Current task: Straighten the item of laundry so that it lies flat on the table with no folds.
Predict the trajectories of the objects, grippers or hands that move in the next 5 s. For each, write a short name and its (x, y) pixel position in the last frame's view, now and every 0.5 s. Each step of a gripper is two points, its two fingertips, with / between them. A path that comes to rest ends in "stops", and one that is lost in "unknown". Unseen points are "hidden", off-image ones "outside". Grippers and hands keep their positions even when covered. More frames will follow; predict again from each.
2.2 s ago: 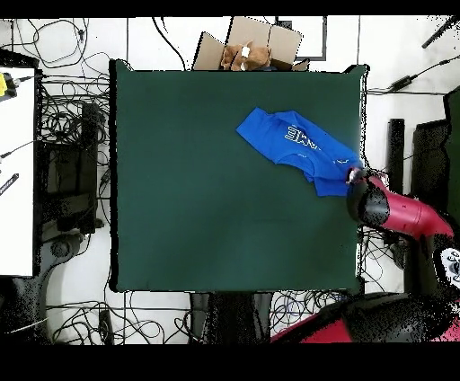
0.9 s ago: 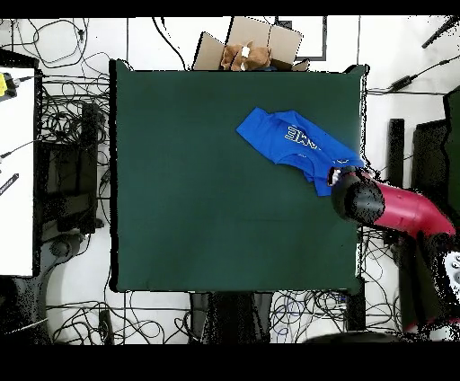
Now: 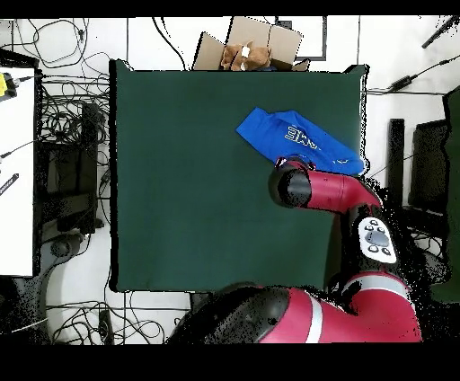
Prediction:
gripper: (298, 162)/(298, 162) (309, 171)/(309, 171) (310, 172)/(310, 172) (311, 172)/(311, 172) (311, 172)/(311, 172) (303, 171)/(303, 171) (282, 169)/(282, 169) (261, 165)/(261, 165) (254, 170)/(254, 170) (274, 181)/(274, 181) (305, 185)/(305, 185)

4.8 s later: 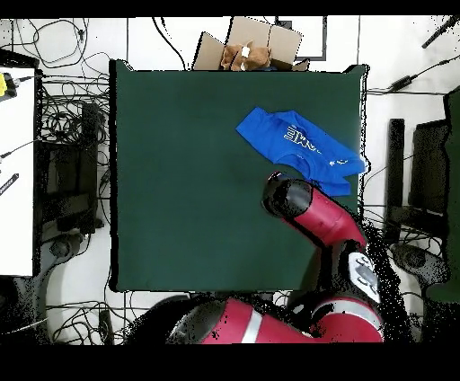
gripper: (288, 186)/(288, 186) (319, 179)/(319, 179) (345, 155)/(345, 155) (343, 148)/(343, 148) (340, 150)/(340, 150) (352, 149)/(352, 149) (375, 159)/(375, 159) (373, 154)/(373, 154) (353, 147)/(353, 147) (336, 142)/(336, 142) (321, 147)/(321, 147)

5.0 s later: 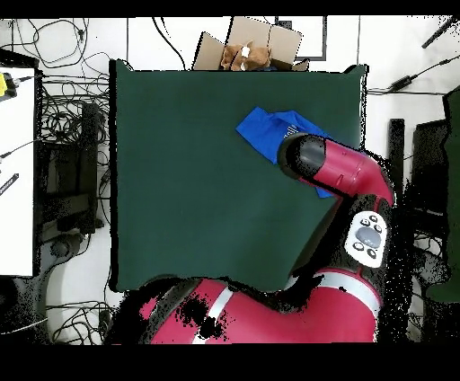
gripper: (320, 148)/(320, 148) (318, 155)/(318, 155) (317, 157)/(317, 157) (315, 171)/(315, 171) (316, 170)/(316, 170) (320, 168)/(320, 168) (329, 163)/(329, 163) (326, 163)/(326, 163) (306, 171)/(306, 171) (281, 178)/(281, 178) (251, 176)/(251, 176)

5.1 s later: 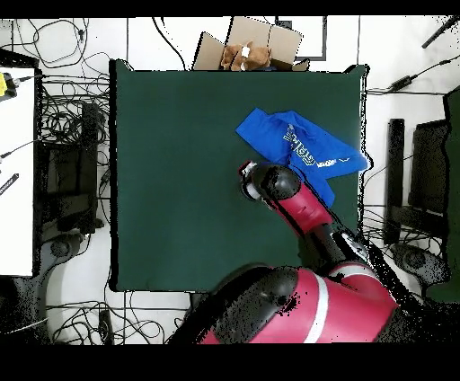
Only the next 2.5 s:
gripper: (248, 176)/(248, 176) (251, 176)/(251, 176) (283, 178)/(283, 178) (306, 176)/(306, 176) (309, 173)/(309, 173) (311, 171)/(311, 171)

